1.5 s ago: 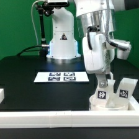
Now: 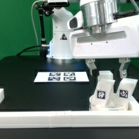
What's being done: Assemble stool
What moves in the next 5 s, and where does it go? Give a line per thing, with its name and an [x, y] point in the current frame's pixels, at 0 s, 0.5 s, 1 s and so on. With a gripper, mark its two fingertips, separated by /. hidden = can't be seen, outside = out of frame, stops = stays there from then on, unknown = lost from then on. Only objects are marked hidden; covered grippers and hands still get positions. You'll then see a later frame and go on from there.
white stool leg: [104, 93] [104, 93] [104, 93] [104, 93] [104, 93] [104, 93] [103, 93] [102, 94] [101, 94] [100, 95] [98, 94]
gripper: [98, 76]/[119, 77] [95, 77]/[122, 76] [95, 79]/[120, 75] [94, 80]/[115, 76] [92, 83]/[108, 78] [90, 88]/[107, 82] [94, 87]/[103, 84] [94, 87]/[103, 84] [90, 86]/[104, 85] [92, 86]/[107, 86] [95, 85]/[107, 87]

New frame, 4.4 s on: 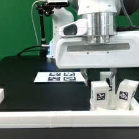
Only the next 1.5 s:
white stool leg: [100, 95] [98, 94] [97, 93] [96, 93]
gripper: [91, 86]/[106, 86] [94, 85]/[107, 86] [97, 84]/[106, 86] [99, 84]/[104, 87]

